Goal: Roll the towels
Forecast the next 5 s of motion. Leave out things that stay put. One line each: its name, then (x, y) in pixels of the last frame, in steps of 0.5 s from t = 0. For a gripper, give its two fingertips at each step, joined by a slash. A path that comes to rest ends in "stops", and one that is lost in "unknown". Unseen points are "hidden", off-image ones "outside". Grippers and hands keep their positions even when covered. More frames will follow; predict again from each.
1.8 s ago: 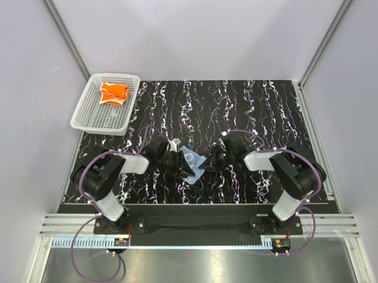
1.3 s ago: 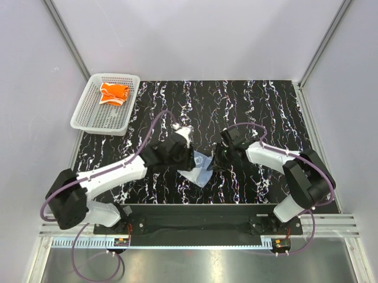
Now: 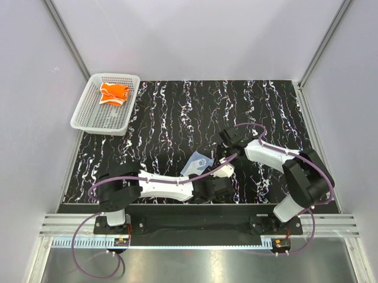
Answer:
robot's left gripper: (203, 181)/(211, 187) (206, 183)/(207, 183) (205, 181)/(205, 182) (202, 181)/(202, 181) (202, 179)/(203, 180) (205, 177)/(205, 177) (202, 175)/(202, 175) (199, 173)/(201, 172) (195, 164)/(202, 167) (198, 175)/(206, 181) (201, 178)/(202, 179)
robot's right gripper: (211, 173)/(212, 173) (209, 173)/(210, 174) (206, 173)/(215, 177) (220, 157)/(236, 163) (220, 157)/(235, 164) (207, 166)/(219, 173) (204, 164)/(212, 169) (207, 166)/(209, 167) stops

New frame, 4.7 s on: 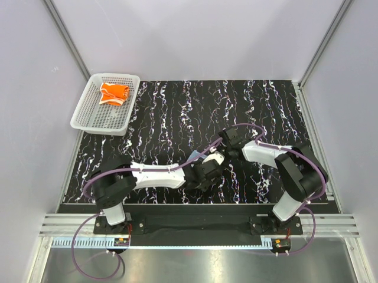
robot's left gripper: (197, 176)/(205, 182) (201, 179)/(203, 180) (203, 181)/(205, 183) (203, 178)/(204, 178) (200, 177)/(201, 176) (199, 176)/(200, 176) (195, 176)/(197, 175) (188, 173)/(195, 173) (184, 170)/(193, 173) (190, 169)/(200, 175) (193, 173)/(196, 175)
robot's right gripper: (207, 169)/(209, 169) (207, 169)/(209, 170) (218, 151)/(231, 156) (217, 159)/(227, 165) (206, 165)/(213, 170) (204, 165)/(207, 168) (203, 166)/(204, 167) (204, 167)/(205, 167) stops

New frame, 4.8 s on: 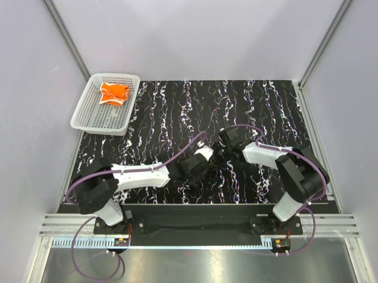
light blue towel: (200, 165) (201, 164) (199, 159) (199, 157) (197, 156) (194, 156) (194, 155) (195, 154) (196, 159) (196, 156) (192, 153)
robot's left gripper: (191, 172)/(198, 177) (194, 172)/(196, 173) (195, 165)/(196, 166) (194, 163)/(196, 163) (192, 163)/(193, 162) (189, 162)/(189, 161) (188, 161)/(189, 160) (180, 162)/(185, 157) (187, 151)/(192, 149) (188, 156)/(192, 154) (194, 155)/(196, 154)
robot's right gripper: (203, 169)/(204, 169) (201, 168)/(209, 172) (204, 159)/(218, 165) (205, 161)/(217, 167) (199, 156)/(210, 162) (194, 152)/(203, 157) (194, 153)/(196, 154) (196, 151)/(198, 152) (197, 157)/(199, 157) (197, 152)/(199, 153) (191, 150)/(192, 150)

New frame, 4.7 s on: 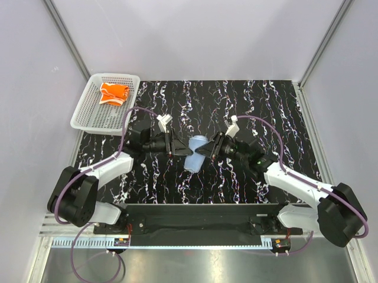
light blue towel: (196, 154) (191, 153) (193, 153) (179, 138) (140, 107) (109, 95) (110, 102) (114, 95) (115, 98) (114, 100) (113, 102)
robot's left gripper: (190, 155)/(194, 153) (195, 154)/(196, 154) (196, 155)/(197, 155) (182, 143)/(184, 142) (141, 106)/(141, 104) (110, 97)/(110, 94) (110, 103)/(111, 100) (114, 97)/(115, 94) (114, 104)/(115, 95) (113, 111)/(113, 97) (110, 114)/(111, 101)
robot's right gripper: (196, 151)/(197, 151) (191, 149)/(192, 150) (195, 149)/(198, 151) (198, 145)/(206, 147) (197, 149)/(207, 152) (191, 154)/(202, 156) (189, 152)/(200, 156) (191, 151)/(200, 156) (191, 150)/(200, 154) (193, 148)/(202, 152) (194, 149)/(204, 153)

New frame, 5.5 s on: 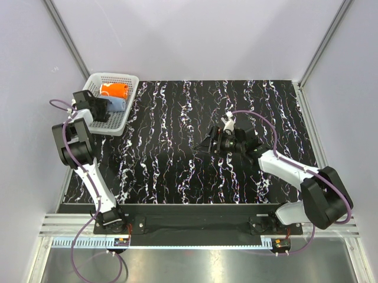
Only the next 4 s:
robot's left gripper: (109, 114)/(110, 103) (110, 115)/(111, 106) (107, 117)/(109, 105) (107, 118)/(108, 110) (108, 120)/(111, 104) (104, 105)/(106, 89) (111, 116)/(112, 103) (112, 119)/(115, 104) (102, 96)/(107, 79)
robot's right gripper: (195, 149)/(204, 153) (195, 150)/(205, 154) (196, 149)/(205, 153) (196, 150)/(206, 154) (197, 150)/(205, 154) (196, 153)/(205, 157) (178, 120)/(185, 122) (148, 98)/(150, 99) (154, 133)/(159, 135)

